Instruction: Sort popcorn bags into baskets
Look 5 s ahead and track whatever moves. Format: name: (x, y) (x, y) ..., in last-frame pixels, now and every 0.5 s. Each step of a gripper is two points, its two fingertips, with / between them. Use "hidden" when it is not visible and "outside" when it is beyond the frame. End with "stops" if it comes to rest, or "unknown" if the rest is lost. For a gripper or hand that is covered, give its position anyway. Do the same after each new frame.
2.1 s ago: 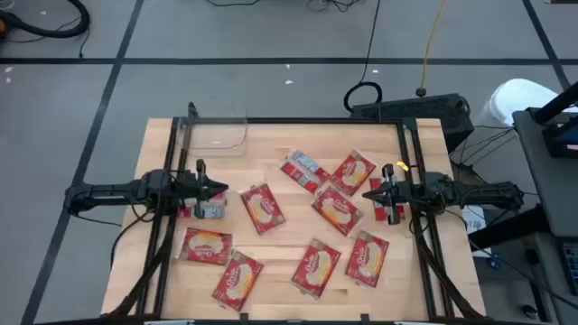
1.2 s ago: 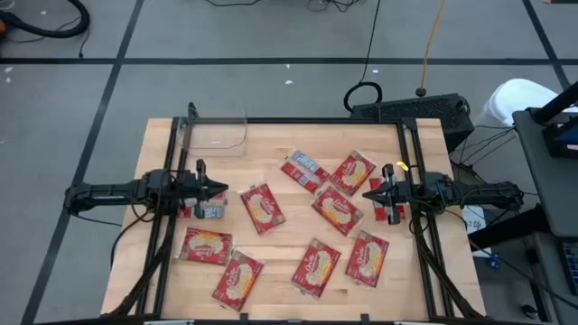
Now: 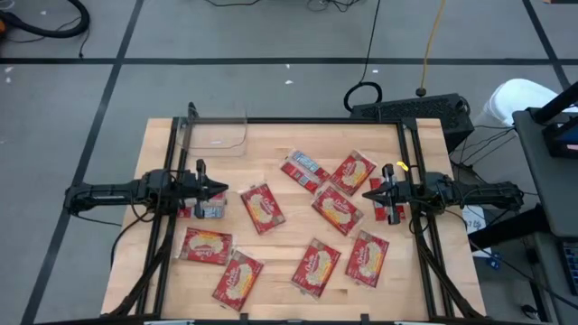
robot's left gripper: (229, 187)/(229, 189) (229, 187)/(229, 189) (229, 187)/(229, 189) (229, 187)/(229, 189) (229, 187)/(229, 189) (229, 187)/(229, 189) (229, 187)/(229, 189) (229, 187)/(229, 189) (227, 183)/(227, 185) (218, 172)/(217, 174) (208, 158)/(208, 160)

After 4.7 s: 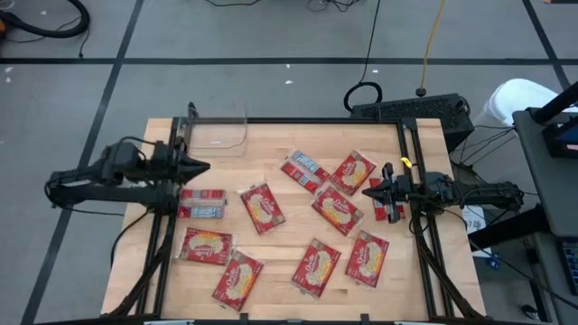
red popcorn bag: (263, 208) (263, 208) (263, 208) (263, 208) (263, 208) (263, 208) (263, 208) (264, 208) (270, 200) (277, 190) (282, 183)
robot's left gripper: (212, 165)/(212, 167) (217, 161)/(217, 163) (238, 175)/(238, 178) (243, 181)/(243, 183) (253, 192)/(253, 194) (250, 203)/(250, 208) (243, 192)/(245, 208) (241, 189)/(242, 204) (246, 194)/(246, 201) (255, 192)/(255, 192) (259, 188)/(259, 188)
robot's right gripper: (362, 194)/(362, 194) (361, 189)/(361, 189) (360, 184)/(360, 184) (363, 165)/(363, 165) (341, 178)/(341, 178) (320, 202)/(320, 202) (314, 207)/(314, 207) (315, 209)/(315, 209) (314, 209)/(314, 209) (313, 210)/(313, 210) (313, 204)/(313, 204)

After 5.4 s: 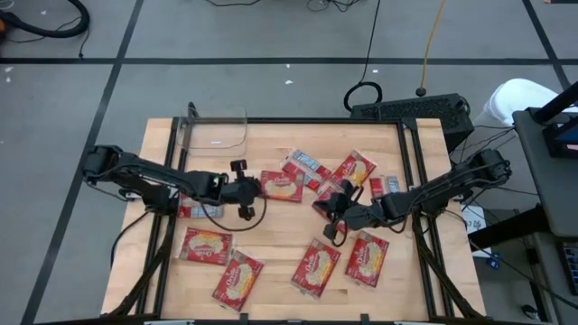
red popcorn bag: (282, 186) (282, 186) (284, 186) (285, 185) (285, 186) (283, 192) (285, 194) (294, 188) (304, 183) (297, 187) (288, 190)
robot's left gripper: (259, 184)/(259, 184) (260, 186)/(261, 189) (261, 188)/(262, 191) (263, 189)/(263, 192) (262, 191)/(263, 193) (262, 193)/(263, 196) (260, 196)/(262, 206) (259, 197)/(261, 208) (254, 183)/(257, 191) (239, 171)/(241, 180) (239, 168)/(241, 176)
robot's right gripper: (314, 203)/(314, 203) (305, 203)/(307, 197) (305, 194)/(303, 186) (305, 196)/(300, 189) (295, 196)/(294, 194) (293, 201)/(293, 201) (293, 202)/(293, 202) (309, 193)/(309, 193) (320, 197)/(320, 197) (312, 204)/(312, 204) (307, 206)/(307, 206)

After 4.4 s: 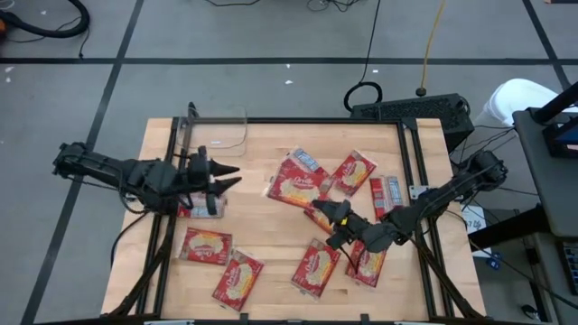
red popcorn bag: (299, 186) (290, 189) (281, 193) (274, 193) (272, 189) (271, 185) (265, 176) (254, 158) (246, 144) (236, 130) (221, 127)
robot's left gripper: (241, 169)/(243, 178) (239, 168)/(241, 176) (241, 172)/(243, 176) (246, 182)/(245, 185) (253, 183)/(253, 187) (253, 183)/(253, 185) (246, 171)/(246, 172) (235, 156)/(235, 157) (229, 141)/(229, 141) (226, 129)/(226, 129) (209, 126)/(211, 126)
robot's right gripper: (314, 201)/(314, 201) (308, 206)/(308, 206) (301, 204)/(301, 204) (297, 203)/(297, 203) (295, 197)/(295, 197) (294, 194)/(295, 193) (295, 197)/(297, 189) (301, 215)/(306, 200) (311, 248)/(312, 232) (315, 245)/(318, 229) (320, 247)/(323, 232)

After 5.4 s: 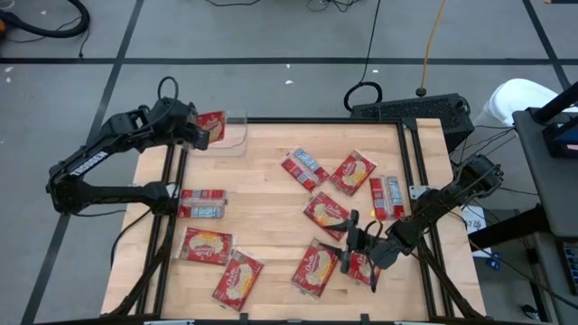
red popcorn bag: (205, 128) (199, 130) (198, 131) (206, 129) (214, 126) (220, 127) (225, 128) (229, 130) stops
robot's left gripper: (198, 128)/(200, 129) (194, 127)/(195, 127) (198, 130)/(200, 130) (205, 123)/(206, 124) (209, 124)/(211, 124) (215, 124)/(217, 125) (220, 125)/(221, 125) (223, 128)/(224, 128) (222, 128)/(224, 129) (219, 129)/(223, 130) (224, 130)/(224, 130)

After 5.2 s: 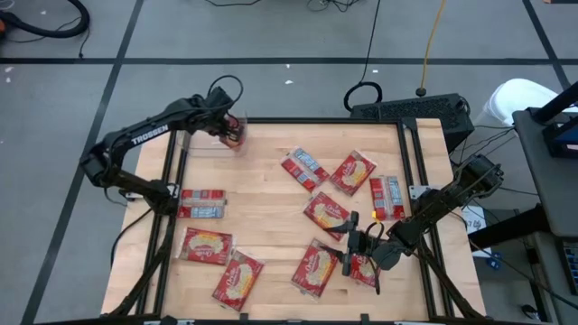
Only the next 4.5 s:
robot's left gripper: (225, 128)/(225, 129) (231, 129)/(231, 129) (234, 127)/(234, 127) (233, 122)/(233, 122) (225, 126)/(230, 127) (226, 120)/(231, 122) (263, 142)/(266, 147) (280, 176)/(282, 182) (281, 193)/(282, 200) (282, 201)/(282, 208)
robot's right gripper: (320, 246)/(323, 230) (320, 246)/(323, 230) (320, 246)/(323, 230) (321, 244)/(324, 228) (320, 243)/(324, 227) (319, 240)/(323, 225) (317, 230)/(322, 216) (315, 220)/(320, 206) (320, 216)/(325, 202) (320, 196)/(323, 182)

